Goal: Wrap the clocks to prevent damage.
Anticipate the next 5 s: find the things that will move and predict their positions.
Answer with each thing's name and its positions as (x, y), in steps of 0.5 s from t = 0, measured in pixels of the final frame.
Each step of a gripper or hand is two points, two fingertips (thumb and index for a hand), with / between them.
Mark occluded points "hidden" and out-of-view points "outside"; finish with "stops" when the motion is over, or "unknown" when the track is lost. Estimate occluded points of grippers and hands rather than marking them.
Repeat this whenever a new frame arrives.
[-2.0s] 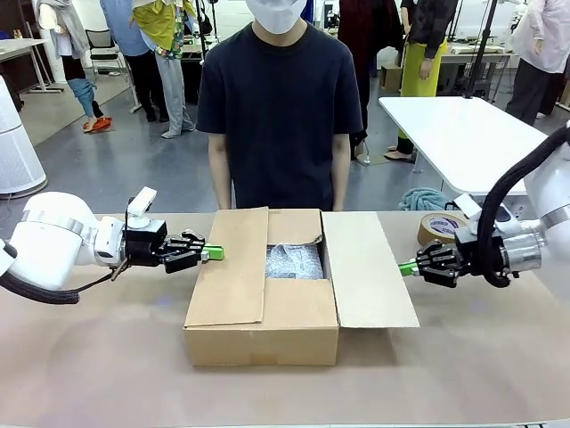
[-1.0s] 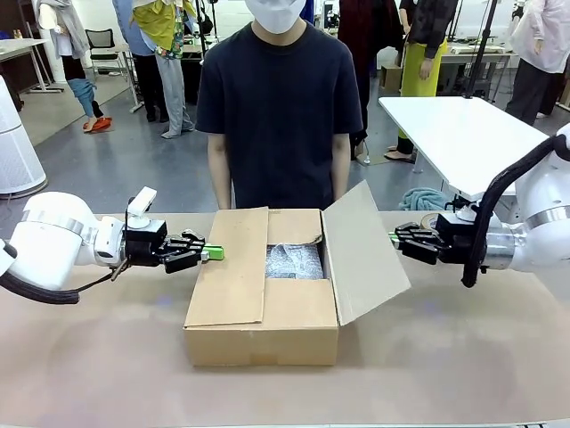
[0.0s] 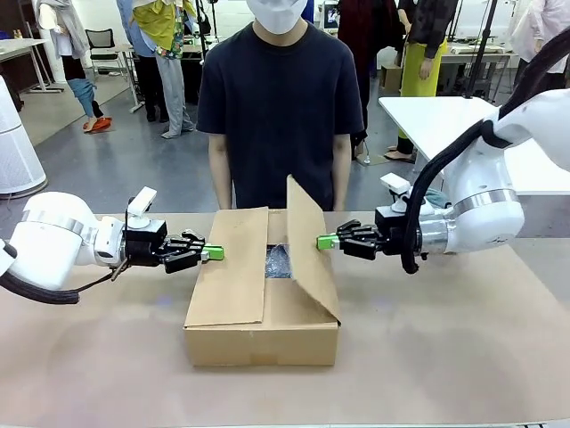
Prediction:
brown packing tape roll: (442, 232) (442, 232) (442, 232) (373, 193) (308, 159) (278, 178) (264, 203) (264, 219) stops
hand on the left: outside outside outside outside (284, 136)/(285, 152) (268, 164)/(268, 175) (254, 216)/(256, 227) (256, 290)/(252, 302) (265, 328)/(261, 335) (265, 340)/(263, 345) (262, 349)/(263, 358)
hand on the right: outside (333, 214)/(345, 223) (422, 211)/(435, 217) (362, 172)/(374, 182) (305, 136)/(315, 152) (273, 150)/(285, 165) (258, 174)/(274, 189) (261, 193)/(278, 208) (260, 191)/(275, 205) (265, 196)/(280, 212) (263, 199)/(278, 216)

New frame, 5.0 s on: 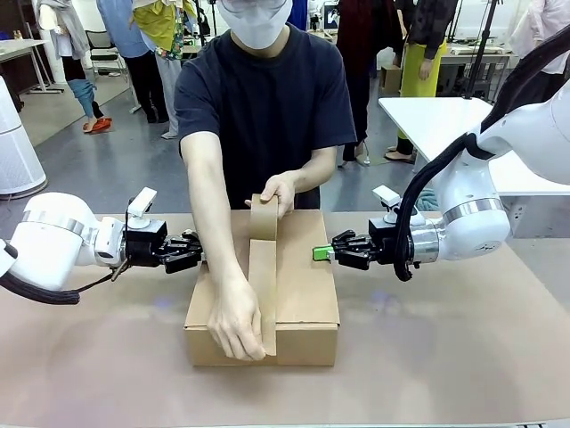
brown packing tape roll: (264, 222) (262, 224) (266, 212) (266, 198) (262, 189) (265, 188) (269, 199) (279, 207) (327, 208) (375, 209) hidden
hand on the left: (262, 349)/(263, 358) (292, 323)/(274, 345) (298, 317)/(277, 345) (298, 317)/(277, 348) (297, 316)/(277, 348) (297, 315)/(277, 348) (297, 283)/(281, 314) (294, 248)/(283, 276) (283, 230)/(281, 251) (271, 212)/(280, 227) outside
hand on the right: (263, 199)/(278, 216) (262, 200)/(278, 219) (264, 186)/(278, 203) (264, 171)/(277, 186) (262, 164)/(274, 180) (264, 168)/(276, 181) (267, 183)/(279, 193) (275, 195)/(288, 204) (320, 196)/(334, 205) (365, 197)/(380, 206) (375, 202)/(387, 210)

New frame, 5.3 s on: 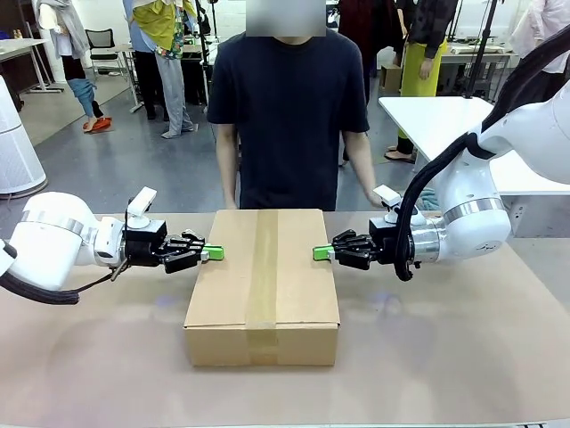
brown cardboard box: (263, 287) (263, 287) (263, 287) (263, 287) (263, 287) (263, 265) (269, 202) (358, 163) (406, 128) (437, 130) (467, 131)
hand on the left: outside outside outside (220, 212)/(212, 230) (203, 224)/(203, 251) (219, 192)/(206, 217) (230, 148)/(218, 168) (292, 130)/(299, 145) (351, 116)/(375, 128) (395, 118)/(414, 130) (439, 120)/(454, 132)
hand on the right: (375, 205)/(386, 212) outside outside (314, 205)/(326, 227) (318, 208)/(330, 243) (309, 189)/(325, 216) (309, 152)/(322, 170) (350, 121)/(360, 136) (364, 102)/(379, 111) (393, 103)/(407, 110) (421, 104)/(434, 110)
robot's left gripper: (223, 254)/(223, 254) (223, 254)/(223, 254) (188, 218)/(188, 218) (125, 174)/(125, 174) (120, 171)/(120, 171) (120, 171)/(120, 171) (120, 171)/(120, 171) (118, 173)/(121, 168) (107, 169)/(116, 159) (98, 177)/(120, 156) (91, 180)/(120, 156)
robot's right gripper: (314, 254)/(314, 254) (314, 253)/(314, 253) (357, 217)/(357, 217) (429, 170)/(430, 170) (433, 178)/(433, 178) (435, 175)/(435, 175) (435, 175)/(435, 175) (435, 173)/(436, 177) (438, 168)/(441, 177) (438, 161)/(443, 177) (440, 159)/(446, 177)

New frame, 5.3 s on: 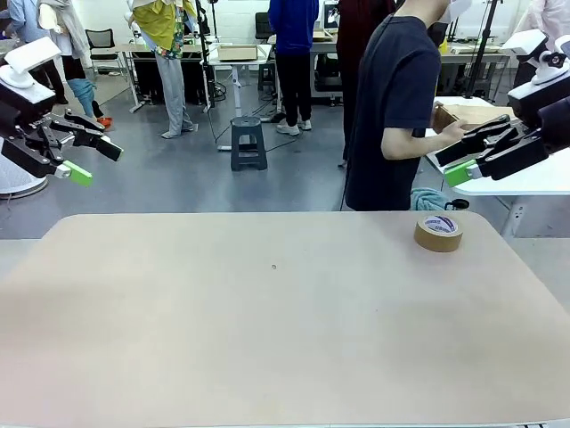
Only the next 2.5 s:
brown cardboard box: (485, 132) (494, 138) (500, 141) stops
hand on the left: (466, 121)/(477, 133) (462, 146)/(477, 155) (465, 157)/(483, 164) (473, 152)/(491, 158) (470, 152)/(488, 159) (466, 152)/(486, 159)
hand on the right: (438, 104)/(451, 110) outside outside (445, 118)/(455, 126) outside outside
robot's left gripper: (91, 181)/(121, 157) (91, 181)/(120, 157) (93, 181)/(121, 156) (127, 156)/(138, 138) (131, 142)/(134, 125) (133, 142)/(137, 126)
robot's right gripper: (439, 161)/(446, 178) (439, 160)/(446, 177) (441, 157)/(447, 173) (447, 142)/(448, 151) (445, 156)/(445, 164) (446, 153)/(446, 162)

